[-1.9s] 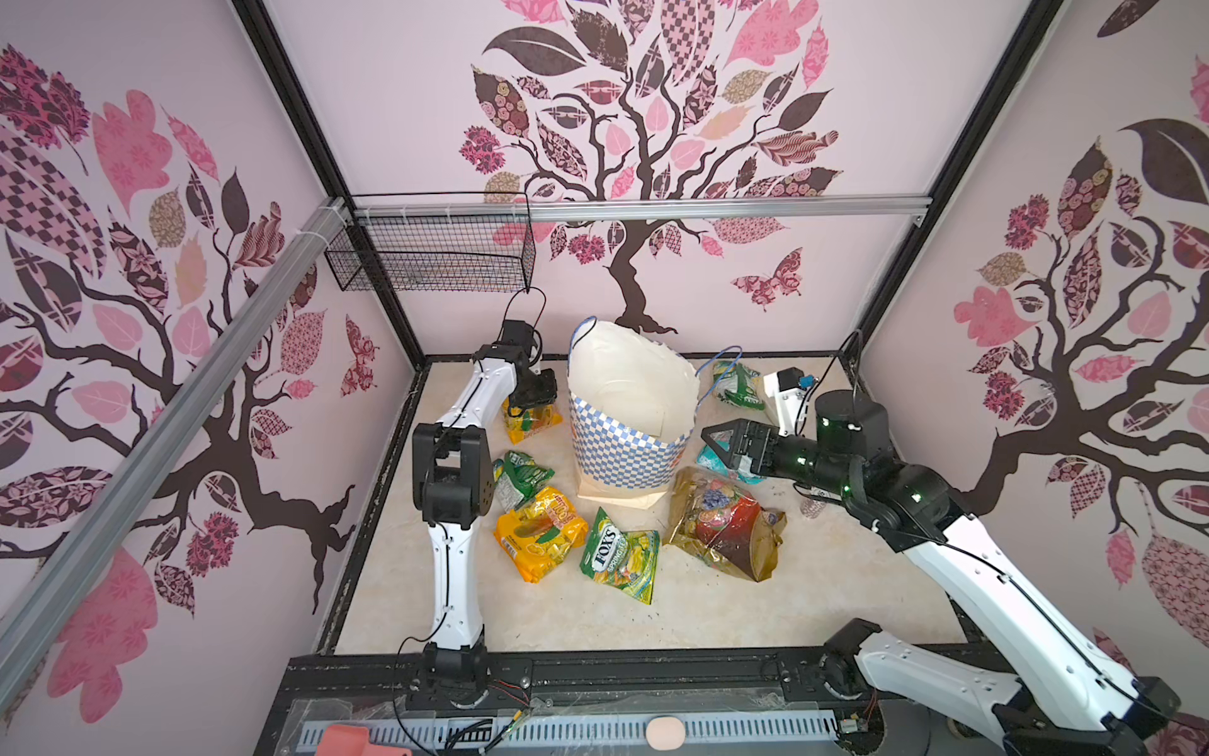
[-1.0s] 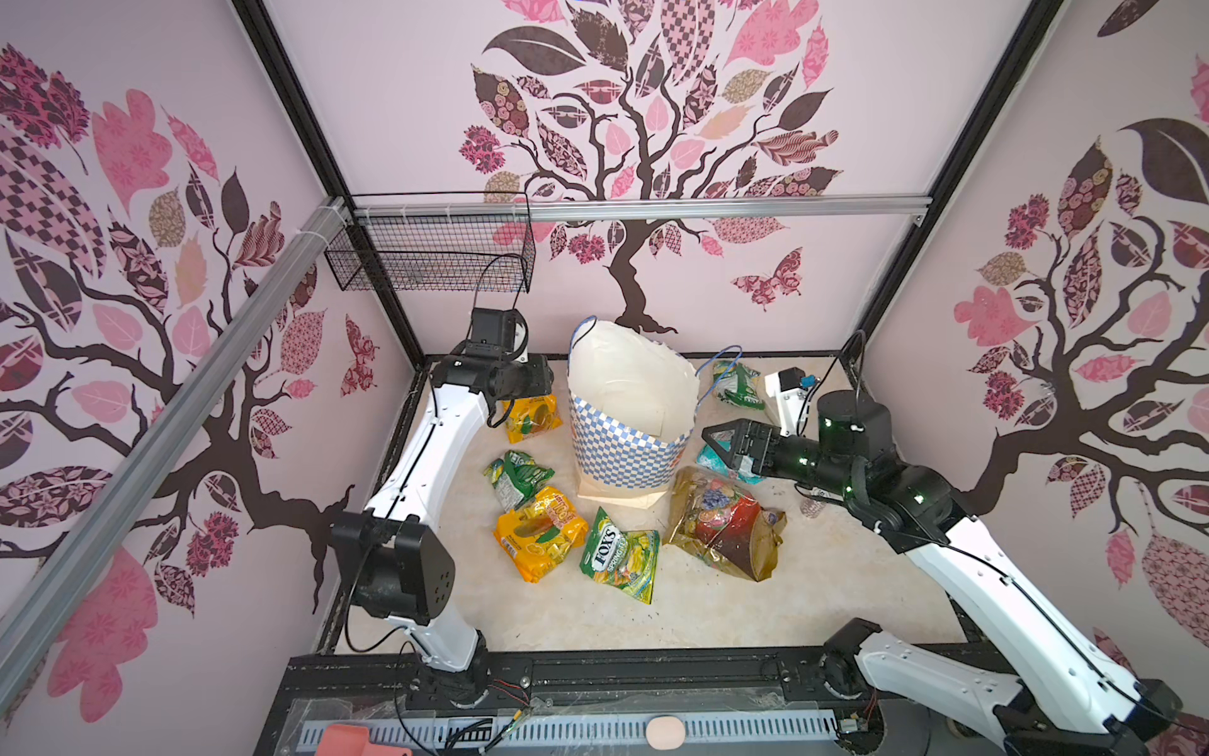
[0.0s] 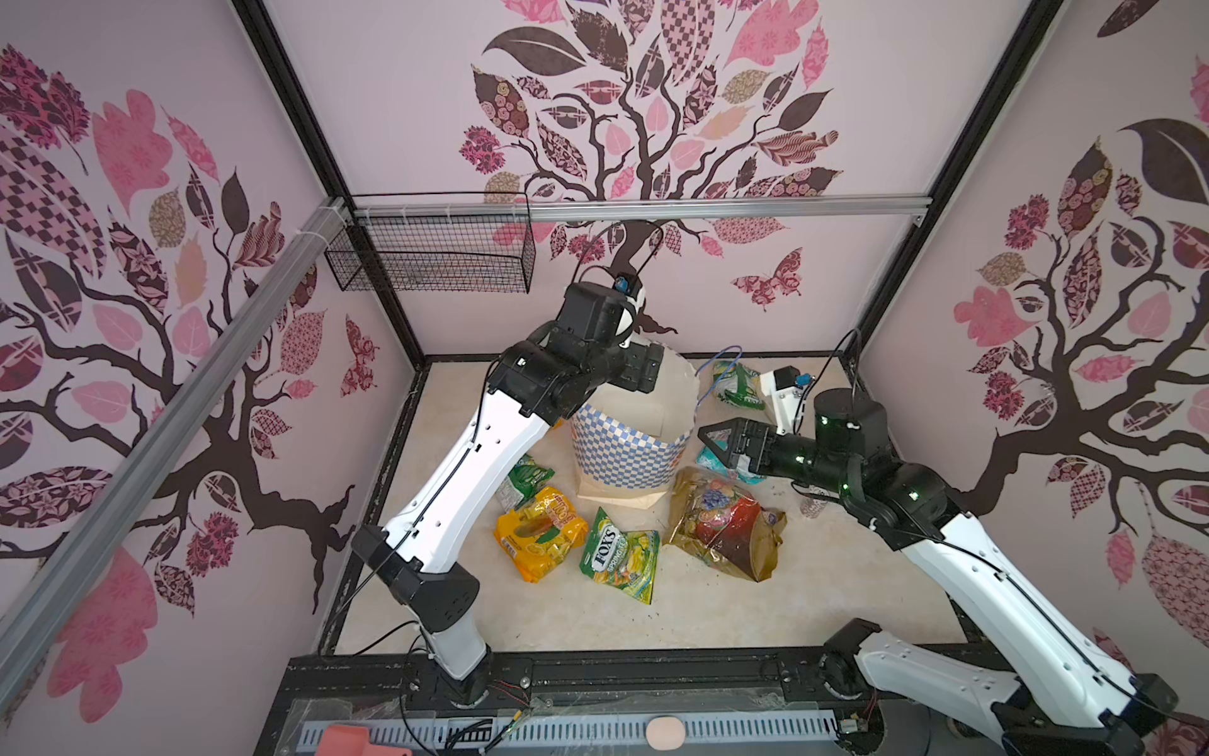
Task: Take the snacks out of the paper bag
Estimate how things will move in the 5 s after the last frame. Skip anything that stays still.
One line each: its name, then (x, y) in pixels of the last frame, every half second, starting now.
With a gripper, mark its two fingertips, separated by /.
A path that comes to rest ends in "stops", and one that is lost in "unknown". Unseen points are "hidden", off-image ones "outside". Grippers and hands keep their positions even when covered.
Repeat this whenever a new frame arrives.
orange candy packet: hidden hidden hidden hidden hidden hidden hidden hidden (631, 418) (628, 410) (622, 390)
robot's left gripper: (612, 342)/(659, 357) (621, 377)/(662, 395) (605, 399)/(640, 412) (609, 421)/(643, 434) (611, 445)/(640, 455) (620, 457)/(622, 457) (621, 444)/(623, 445) (622, 418)/(624, 418) (628, 395)/(630, 396) (629, 378)/(631, 379) (631, 341)/(634, 342)

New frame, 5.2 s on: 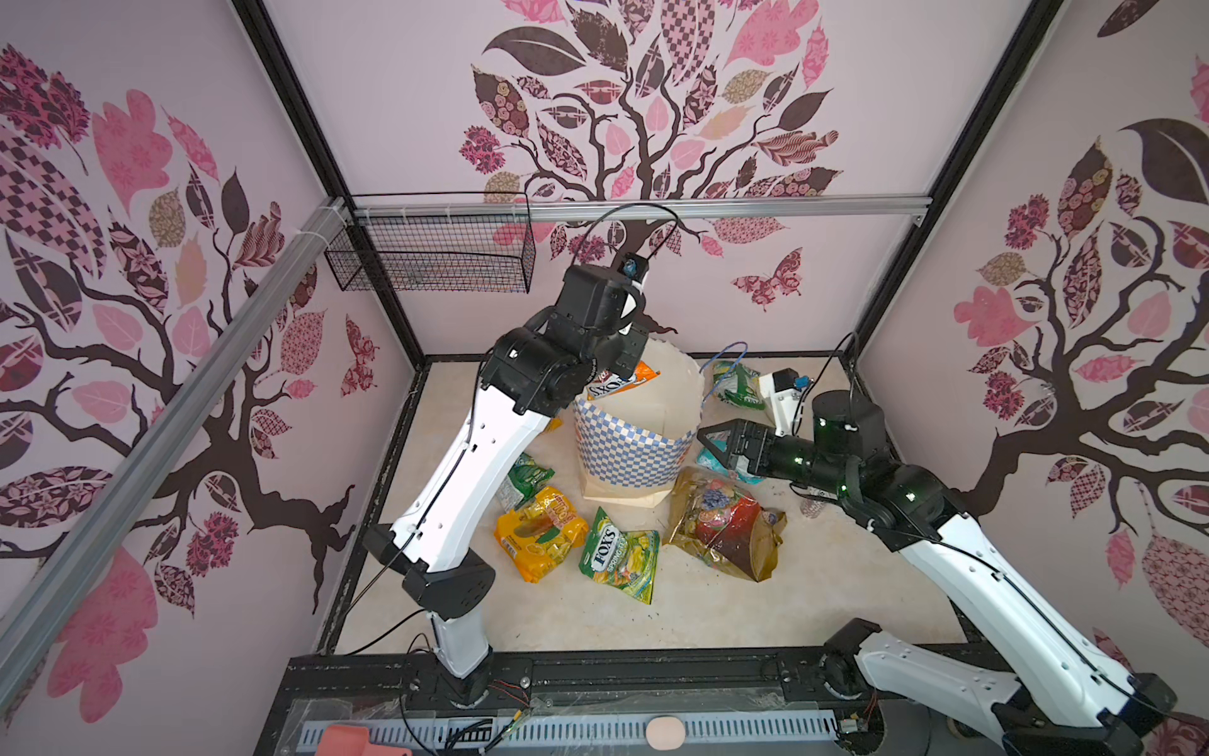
orange candy packet: (620, 380) (555, 404) (533, 427) (543, 434) (552, 447) stops
robot's left gripper: (622, 326)/(625, 327) (558, 359)/(561, 360) (508, 397)/(511, 396) (537, 403)/(540, 403) (520, 383)/(545, 376) (478, 425)/(530, 415) (436, 500)/(485, 478) (425, 494)/(472, 472) (453, 466)/(498, 457) (462, 462)/(506, 455) (465, 459)/(509, 453)
robot's right gripper: (698, 434)/(731, 441) (696, 436)/(729, 443) (695, 435)/(727, 444) (696, 435)/(728, 444) (696, 442)/(730, 449) (750, 422)/(791, 433) (814, 444)/(864, 466) (815, 476)/(863, 498) (787, 447)/(835, 457) (772, 450)/(818, 455) (776, 448)/(822, 455)

